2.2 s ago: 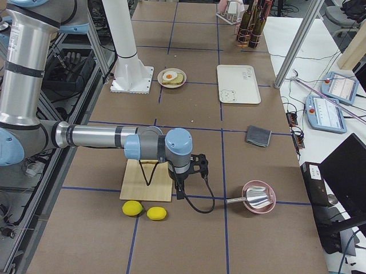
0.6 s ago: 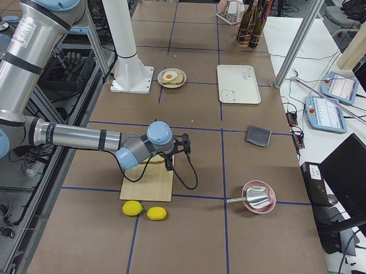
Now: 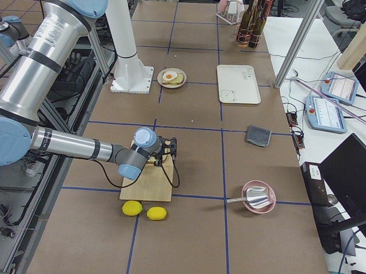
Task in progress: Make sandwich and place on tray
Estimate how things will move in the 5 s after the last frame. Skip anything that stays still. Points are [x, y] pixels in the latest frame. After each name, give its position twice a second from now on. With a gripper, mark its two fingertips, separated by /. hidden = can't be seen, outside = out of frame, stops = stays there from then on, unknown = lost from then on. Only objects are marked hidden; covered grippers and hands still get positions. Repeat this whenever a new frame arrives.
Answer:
top bread slice: [152, 157] [152, 157] [152, 157] [153, 152] [156, 137] [165, 110] [174, 83] [174, 78] [173, 74] stops
left gripper: [158, 166]/[158, 157] [156, 168]/[157, 157] [154, 170]/[156, 158] [155, 164]/[156, 154] [157, 149]/[159, 139] [167, 120]/[168, 113] [178, 91]/[178, 86] [173, 84]/[173, 79] [170, 80]/[170, 75] [176, 82]/[176, 76] [181, 84]/[181, 78]

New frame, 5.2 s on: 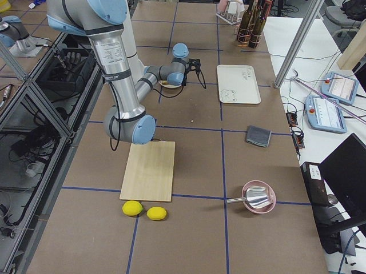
top bread slice: [173, 74] [173, 74] [173, 74] [173, 74] [173, 74] [173, 74] [173, 74] [176, 72] [180, 70] [205, 69] [232, 69]
round white plate: [172, 78] [172, 78] [172, 78] [172, 78] [172, 78] [172, 78] [172, 78] [174, 77] [177, 74] [202, 74] [229, 74]
bread slice with fried egg: [173, 78] [173, 78] [173, 78] [173, 78] [173, 78] [173, 78] [173, 78] [175, 77] [178, 75] [203, 75] [230, 74]
left gripper: [184, 84]/[184, 79] [191, 117]/[191, 112] [199, 149]/[198, 145] [198, 174]/[197, 170] [184, 187]/[184, 183] [172, 199]/[172, 195] [172, 200]/[172, 196] [171, 201]/[171, 197] [170, 203]/[170, 199] stops
right gripper: outside outside outside [195, 20]/[202, 18] [188, 44]/[191, 42] [181, 66]/[181, 64] [176, 69]/[176, 66] [175, 68]/[175, 65] [176, 65]/[177, 62] [200, 64]/[201, 62] [225, 64]/[226, 62]

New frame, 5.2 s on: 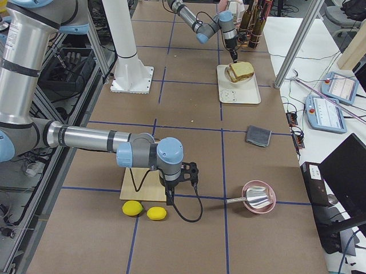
top bread slice: [242, 69] [242, 73] [241, 76] stops
round white plate: [239, 74] [239, 77] [240, 81] stops
bread slice with fried egg: [240, 74] [239, 77] [239, 81] stops

